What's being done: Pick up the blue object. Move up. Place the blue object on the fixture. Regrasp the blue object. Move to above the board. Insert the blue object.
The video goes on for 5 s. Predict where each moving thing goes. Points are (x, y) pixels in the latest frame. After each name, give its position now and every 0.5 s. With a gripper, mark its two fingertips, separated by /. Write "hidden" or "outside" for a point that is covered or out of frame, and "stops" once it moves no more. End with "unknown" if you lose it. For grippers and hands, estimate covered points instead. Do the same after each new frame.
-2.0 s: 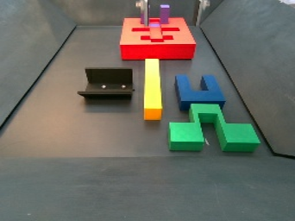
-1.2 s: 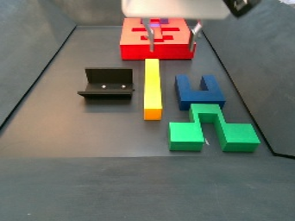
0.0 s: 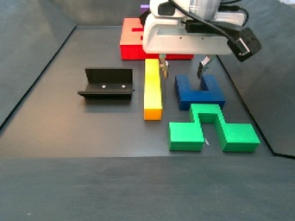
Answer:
blue U-shaped block: (200, 93) (200, 93) (200, 93) (200, 93) (201, 93) (201, 93) (202, 93) (200, 85) (197, 70) (179, 51) (163, 42)
gripper: (165, 76)/(196, 77) (166, 81)/(196, 81) (166, 84)/(196, 84) (166, 83)/(196, 84) (174, 83)/(188, 83) (174, 84)/(188, 85) (174, 82)/(187, 83) (176, 74)/(190, 74) (173, 63)/(187, 64) (151, 43)/(166, 44) (135, 30)/(151, 31)

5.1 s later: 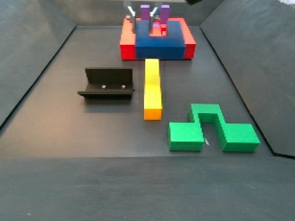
blue U-shaped block: (160, 41) (146, 41) (136, 50) (130, 53) (125, 53) (121, 52) (115, 56) (110, 60) (105, 64) (105, 68) (105, 71)
gripper: (133, 30)/(149, 31) (120, 28)/(136, 29) (113, 30)/(128, 31) (106, 49)/(121, 50) (99, 50)/(115, 51) (95, 36)/(111, 35) (94, 44)/(110, 42) (89, 42)/(104, 41) (82, 43)/(98, 44) (81, 53)/(97, 54) (66, 44)/(102, 47)

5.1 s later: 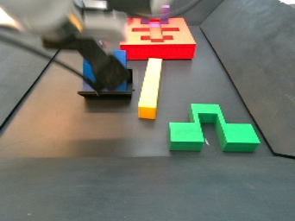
gripper: (64, 40)/(101, 43) (59, 36)/(96, 38) (49, 35)/(86, 37) (43, 35)/(80, 36) (55, 41)/(91, 42) (65, 44)/(100, 46) (68, 46)/(103, 48) (68, 52)/(102, 54) (68, 59)/(101, 61) (69, 62)/(102, 64) (78, 62)/(93, 63)

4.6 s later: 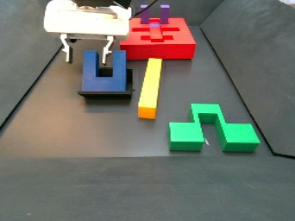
blue U-shaped block: (105, 72) (103, 71) (102, 70) (100, 66) (98, 59) hidden hidden hidden hidden hidden (149, 2)
gripper: (69, 62)/(102, 64) (78, 61)/(93, 62) (81, 59)/(96, 59) (81, 59)/(96, 60) (70, 23)/(87, 24) outside outside outside outside outside outside

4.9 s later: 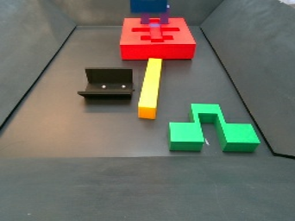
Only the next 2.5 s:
blue U-shaped block: (148, 1) (151, 8) (155, 14) (156, 20) (157, 23) (159, 24)
gripper: outside outside/(140, 0) (132, 6)/(144, 7) (137, 8)/(149, 9) (137, 12)/(150, 13) (139, 12)/(151, 13)

